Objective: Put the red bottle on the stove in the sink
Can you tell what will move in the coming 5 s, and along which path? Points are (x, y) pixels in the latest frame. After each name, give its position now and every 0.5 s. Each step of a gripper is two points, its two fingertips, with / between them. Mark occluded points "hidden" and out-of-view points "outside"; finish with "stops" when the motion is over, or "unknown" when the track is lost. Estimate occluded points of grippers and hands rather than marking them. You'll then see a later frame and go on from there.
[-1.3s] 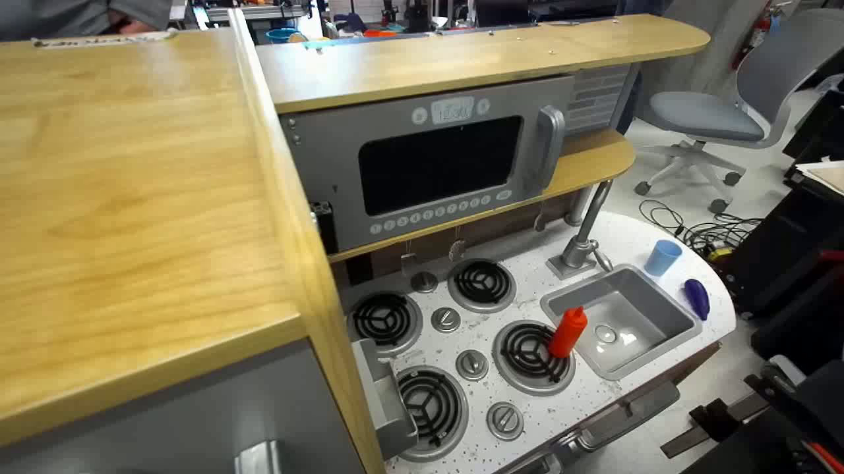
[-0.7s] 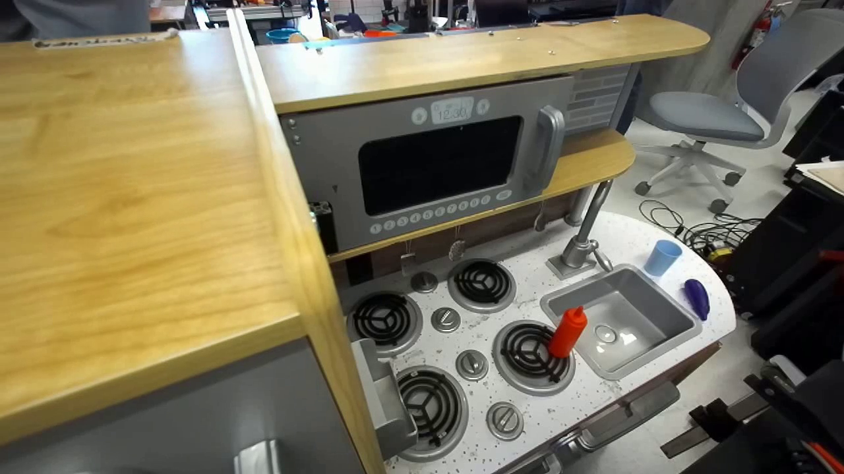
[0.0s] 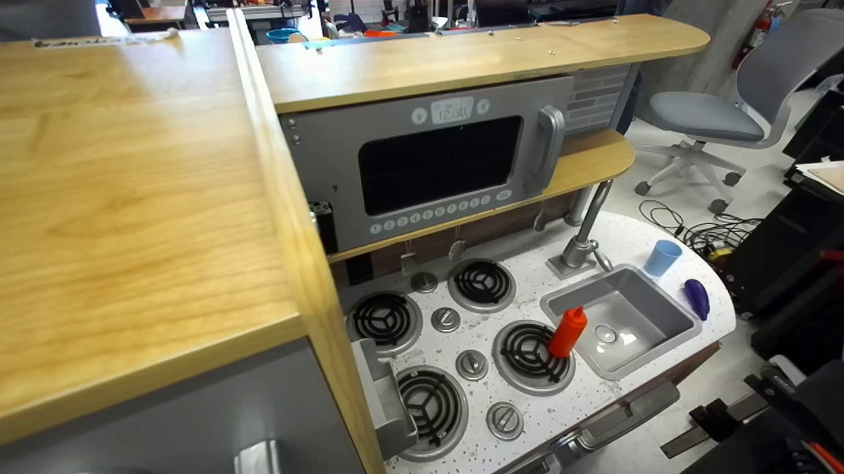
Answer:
gripper: outside outside (838, 275)/(786, 325) (705, 295)/(651, 333) (663, 306)/(616, 342) (645, 305)/(600, 336) (634, 315)/(591, 345) (611, 313)/(570, 342) (599, 326)/(565, 351) (581, 326)/(566, 337) (587, 322)/(572, 333)

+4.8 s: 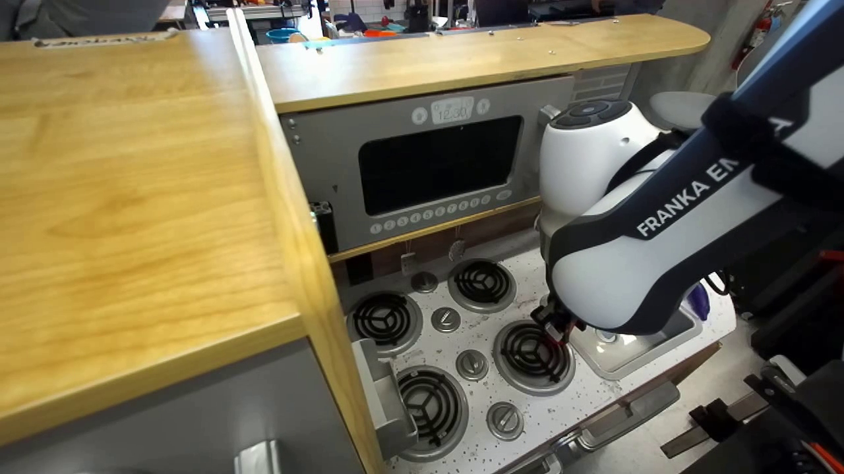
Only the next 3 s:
red squeeze bottle: (562, 327) (588, 319) (611, 315) (609, 329) (605, 337) stops
gripper: (579, 324)/(564, 336) (610, 314)/(595, 324) (623, 319)/(608, 329) (621, 335)/(607, 344) (624, 336)/(606, 350) (633, 328)/(599, 355) (643, 302)/(607, 330)

